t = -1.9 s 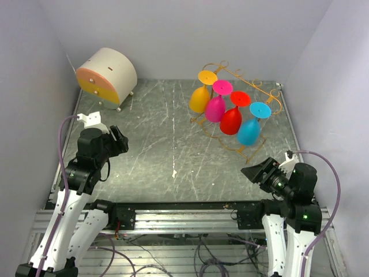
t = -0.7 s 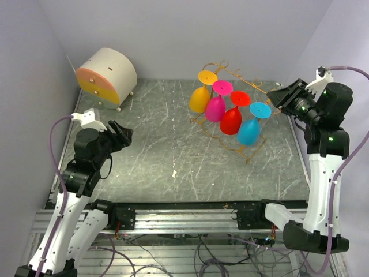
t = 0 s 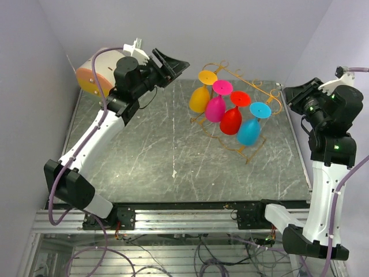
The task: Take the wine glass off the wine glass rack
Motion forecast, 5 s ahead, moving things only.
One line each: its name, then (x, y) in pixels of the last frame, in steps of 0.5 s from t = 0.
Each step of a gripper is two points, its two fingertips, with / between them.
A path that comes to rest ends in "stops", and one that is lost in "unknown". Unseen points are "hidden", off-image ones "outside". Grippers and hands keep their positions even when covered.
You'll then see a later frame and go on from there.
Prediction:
yellow wine glass: (201, 95) (201, 95) (201, 95) (202, 95) (201, 94) (201, 97) (197, 97) (183, 106) (164, 119) (145, 143) (130, 161)
robot's left gripper: (180, 72)/(187, 64) (189, 78)/(195, 72) (194, 82)/(198, 77) (198, 79)/(201, 76) (202, 76)/(202, 76) (202, 77)/(202, 77) (196, 76)/(196, 76) (178, 86)/(178, 86) (147, 111)/(147, 111) (118, 147)/(118, 147) (97, 176)/(97, 176)
robot's right gripper: (286, 88)/(289, 90) (287, 90)/(291, 92) (286, 92)/(290, 94) (286, 93)/(289, 95) (283, 95)/(287, 97) (284, 95)/(287, 97) (283, 96)/(286, 98) (271, 96)/(275, 97) (236, 111)/(238, 109) (198, 139)/(191, 128) (174, 156)/(164, 141)

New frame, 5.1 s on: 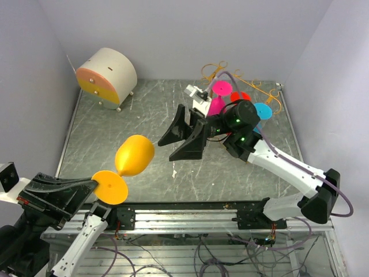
yellow wine glass: (129, 163) (125, 166) (128, 169) (131, 154) (100, 91) (134, 131) (139, 141) (142, 146) (140, 144) (145, 140) (148, 138)
robot's left gripper: (95, 177)/(95, 177) (91, 181)/(91, 181) (86, 181)/(86, 181) (77, 174)/(73, 181) (61, 179)/(68, 176) (76, 180)/(85, 177) (84, 183)/(92, 180) (87, 184)/(95, 181) (87, 184)/(95, 181) (89, 183)/(96, 181) (89, 180)/(101, 176)
robot's right gripper: (169, 158)/(158, 144) (158, 168)/(145, 155) (152, 167)/(151, 165) (159, 164)/(157, 163) (108, 104)/(109, 103) (133, 140)/(134, 139) (137, 153)/(138, 152) (134, 157)/(140, 151) (129, 151)/(136, 143) (131, 144)/(139, 137) (131, 134)/(140, 126)

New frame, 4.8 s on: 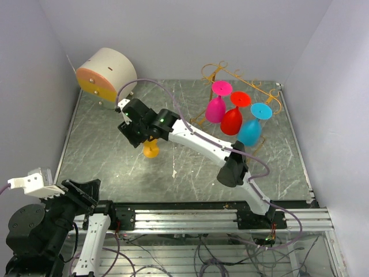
robot's left gripper: (88, 182)/(99, 179) (101, 158)/(111, 156) (122, 129)/(128, 126) (133, 115)/(139, 112) (178, 115)/(186, 113) (182, 111)/(189, 108) (191, 114)/(198, 112) (200, 104)/(206, 100) (209, 97)/(214, 92) (214, 88)/(217, 85) (215, 89)/(217, 86)
robot's right gripper: (131, 143)/(140, 135) (145, 121)/(158, 112) (194, 125)/(195, 125) (191, 165)/(191, 165) (203, 174)/(205, 173) (199, 120)/(202, 119) (247, 73)/(251, 74) (280, 79)/(287, 84) (284, 92)/(292, 96) (279, 97)/(286, 101) (277, 99)/(284, 103)

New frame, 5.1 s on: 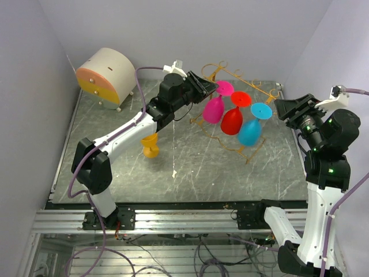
pink wine glass: (216, 105) (217, 103) (215, 102) (208, 105) (183, 113) (145, 131) (124, 143) (121, 145) (123, 143) (128, 145) (143, 119)
robot's left gripper: (215, 89)/(217, 86) (217, 88)/(218, 87) (215, 90)/(215, 90) (205, 87)/(205, 87) (175, 105)/(175, 105) (120, 134)/(120, 134) (85, 152)/(85, 152) (88, 151)/(88, 151) (89, 151)/(89, 151) (83, 151)/(83, 151) (54, 164)/(49, 165)
robot's right gripper: (276, 100)/(284, 103) (275, 101)/(283, 104) (273, 101)/(280, 104) (269, 98)/(276, 100) (249, 100)/(252, 100) (202, 123)/(198, 117) (170, 137)/(163, 129) (153, 144)/(147, 136) (150, 144)/(142, 137) (154, 145)/(153, 144) (151, 128)/(151, 127)

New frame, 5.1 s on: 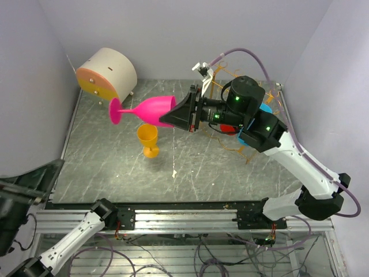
pink wine glass: (148, 111) (176, 114) (176, 115) (169, 124) (165, 124) stops
robot's left gripper: (62, 159)/(62, 157) (102, 148)/(109, 145) (102, 153)/(109, 150) (106, 154)/(113, 152) (108, 157)/(115, 154) (115, 153)/(122, 150) (160, 131)/(166, 129) (206, 108)/(211, 105) (225, 106)/(230, 104) (226, 106)/(231, 103) (229, 103)/(234, 101)
robot's right gripper: (159, 119)/(160, 118) (169, 120)/(170, 119) (169, 118)/(170, 118) (163, 127)/(164, 127) (160, 126)/(164, 124) (164, 107)/(171, 104) (219, 100)/(231, 98) (252, 102)/(263, 104) (255, 105)/(266, 107) (259, 105)/(269, 108) (259, 106)/(269, 108)

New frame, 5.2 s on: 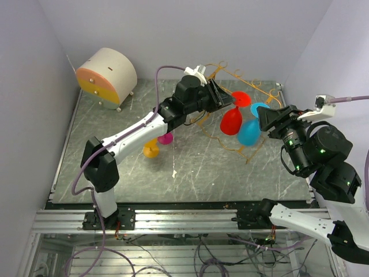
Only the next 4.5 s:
red wine glass: (234, 116) (236, 111) (231, 109) (228, 111) (223, 118) (199, 123) (161, 130) (137, 141) (139, 143) (142, 143)
robot's left gripper: (230, 103)/(235, 100) (235, 100)/(235, 100) (233, 98)/(233, 98) (228, 99)/(228, 99) (225, 107)/(225, 107) (197, 114)/(197, 114) (124, 138)/(124, 138) (102, 154)/(102, 154) (105, 159)/(105, 159) (105, 159)/(105, 159)
robot's right gripper: (259, 106)/(269, 109) (258, 107)/(268, 110) (257, 107)/(267, 109) (256, 107)/(266, 109) (256, 106)/(266, 109) (233, 104)/(243, 105) (193, 110)/(204, 102) (176, 138)/(170, 122) (176, 141)/(166, 125) (177, 143)/(167, 134)

